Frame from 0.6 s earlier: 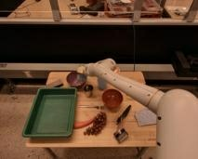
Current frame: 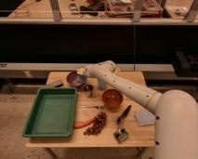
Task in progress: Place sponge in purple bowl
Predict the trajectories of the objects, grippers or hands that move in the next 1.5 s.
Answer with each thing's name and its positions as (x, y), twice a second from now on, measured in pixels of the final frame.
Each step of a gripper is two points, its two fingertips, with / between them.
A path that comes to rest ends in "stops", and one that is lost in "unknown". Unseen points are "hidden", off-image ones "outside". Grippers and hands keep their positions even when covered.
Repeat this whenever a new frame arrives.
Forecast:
blue sponge: (81, 79) (79, 79) (78, 81) (78, 82)
robot's right gripper: (81, 73)/(80, 73) (78, 73)/(77, 73) (78, 72)/(74, 72) (81, 72)/(68, 72)

